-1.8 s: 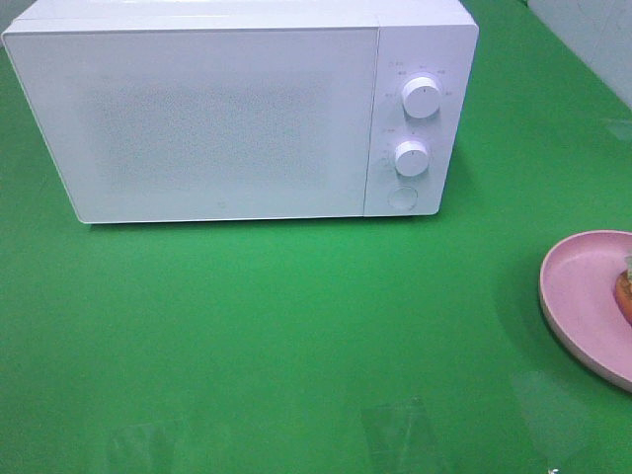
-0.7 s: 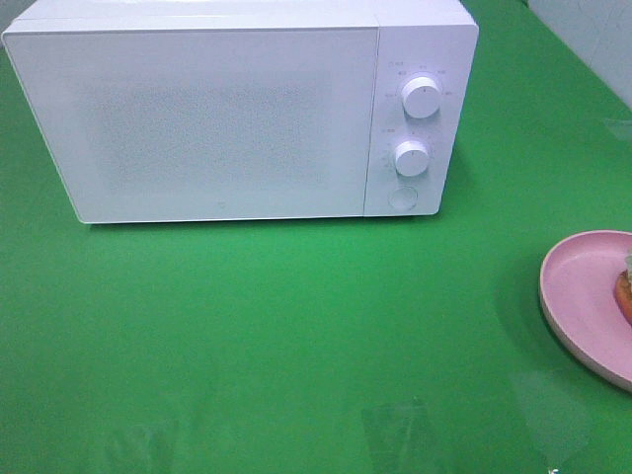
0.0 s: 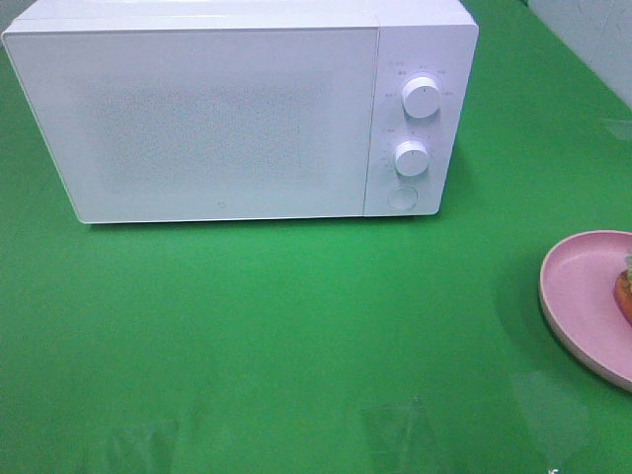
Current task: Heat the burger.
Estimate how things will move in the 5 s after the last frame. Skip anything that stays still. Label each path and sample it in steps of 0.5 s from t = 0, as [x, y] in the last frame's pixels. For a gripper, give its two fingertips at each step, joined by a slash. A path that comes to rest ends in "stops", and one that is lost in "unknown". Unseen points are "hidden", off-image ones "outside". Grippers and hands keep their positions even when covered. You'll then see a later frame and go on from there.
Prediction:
black robot gripper: outside outside outside outside [433, 166]/[440, 164] [439, 173]/[446, 173] [450, 185]/[456, 188] [460, 189]/[462, 195] [452, 201]/[453, 209] [437, 211]/[438, 219] [419, 206]/[420, 213]

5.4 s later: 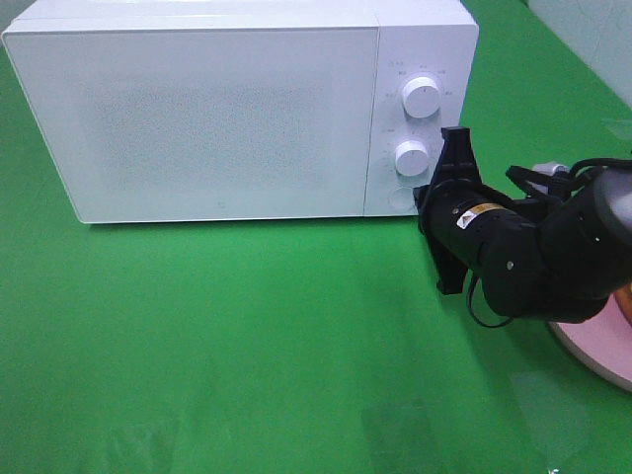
white microwave door: [202, 126] [202, 126] [202, 126] [202, 126] [202, 129] [179, 170] [148, 197] [123, 214] stops
black robot gripper: [416, 191]/[417, 198] [404, 199]/[405, 204] [401, 196]/[402, 202] [399, 194]/[400, 200] [398, 192]/[399, 198] [397, 192]/[398, 198] [397, 192]/[398, 198] [397, 192]/[398, 198] [398, 189]/[399, 195] [395, 186]/[396, 193] [398, 223]/[401, 229]

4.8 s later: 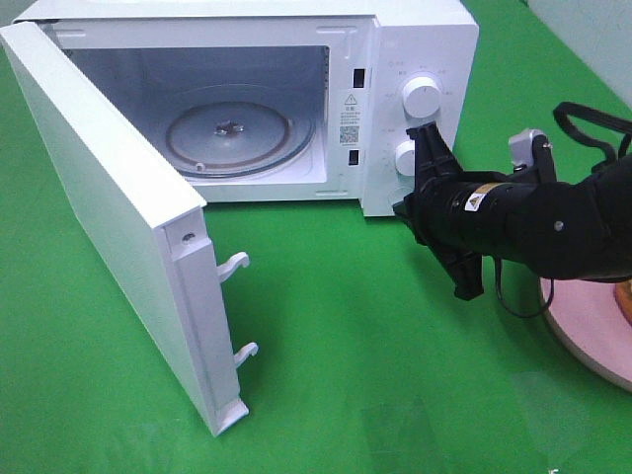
black robot gripper: [395, 205]/[397, 211] [403, 250]/[406, 256] [436, 281]/[437, 287] [499, 280]/[510, 283] [530, 268]/[563, 257] [542, 277]/[602, 254] [533, 302]/[596, 276] [523, 327]/[591, 298] [518, 353]/[587, 321] [535, 350]/[576, 329] [552, 347]/[578, 332]

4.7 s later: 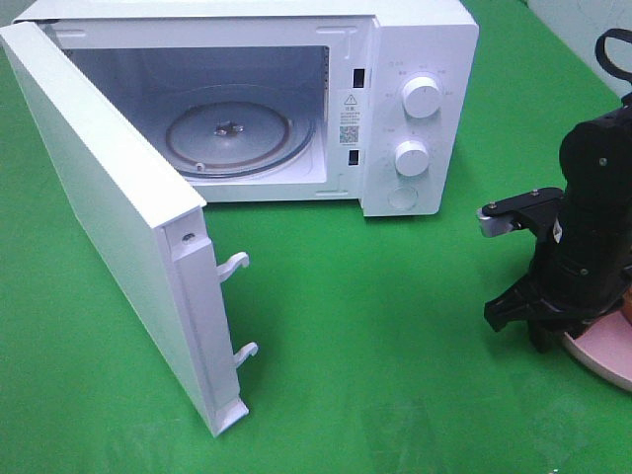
pink plate: [630, 310] [630, 309] [630, 308] [630, 305] [630, 304] [630, 304] [630, 296] hidden [630, 283] [627, 287] [617, 290]
burger: [630, 280] hidden hidden hidden hidden hidden hidden hidden hidden hidden [630, 254]
black robot gripper: [541, 349]/[572, 333] [559, 346]/[583, 332] [576, 343]/[593, 331] [589, 338]/[604, 326] [594, 338]/[609, 326] [594, 343]/[609, 329] [612, 335]/[626, 323] [630, 338]/[630, 326] [630, 338]/[630, 324] [626, 345]/[628, 330] [615, 348]/[619, 334]

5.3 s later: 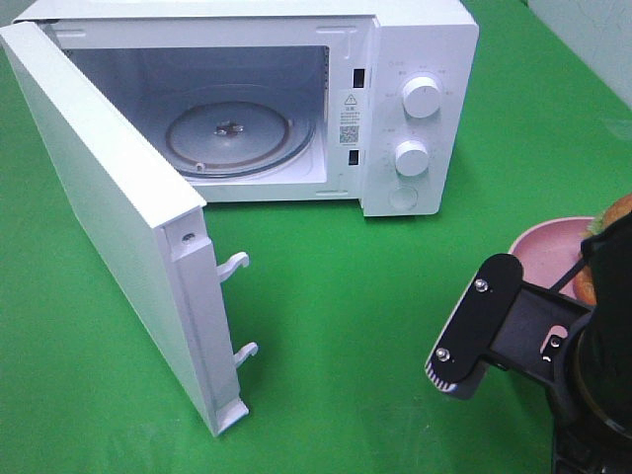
pink plate: [613, 291] [572, 278] [528, 258] [487, 248] [429, 250] [388, 247] [367, 243] [348, 241] [326, 238] [316, 215] [300, 200]
burger: [630, 256] [591, 236] [541, 215] [484, 204] [415, 199] [368, 194] [348, 192] [331, 190] [310, 187] [302, 163] [288, 149]
black robot gripper: [612, 350]/[616, 335] [580, 338]/[584, 323] [548, 319]/[552, 304] [516, 309]/[520, 294] [472, 307]/[476, 292] [443, 298]/[447, 284] [431, 290]/[434, 276] [420, 285]/[424, 270] [405, 280]/[409, 266] [394, 256]/[398, 241] [371, 238]/[375, 223]

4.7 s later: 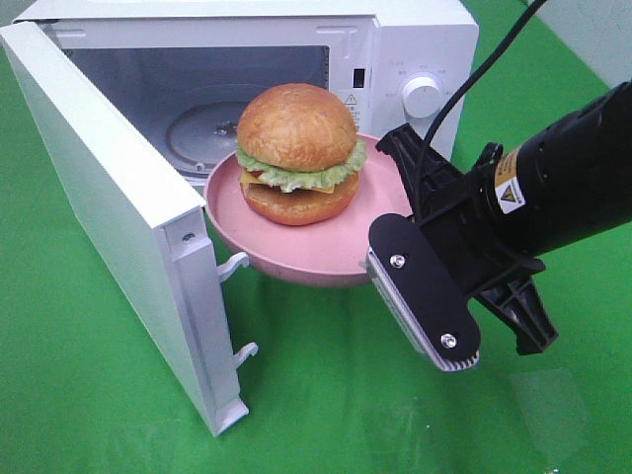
pink plate: [312, 205] [293, 196] [273, 187] [254, 171] [235, 154] [228, 152] [228, 143] [229, 133] [229, 127] [230, 125] [233, 133]
burger: [299, 154] [281, 146] [263, 139] [246, 125] [229, 109] [220, 109] [221, 100] [222, 92] [222, 87] [222, 86] [227, 91]
black robot gripper: [389, 246]/[393, 231] [359, 232]/[363, 218] [330, 218]/[334, 204] [305, 200]/[309, 187] [281, 182]/[285, 169] [267, 179]/[271, 166] [258, 171]/[261, 158] [249, 163]/[252, 151] [242, 158]/[245, 146] [239, 157]/[242, 145] [238, 165]/[240, 150]

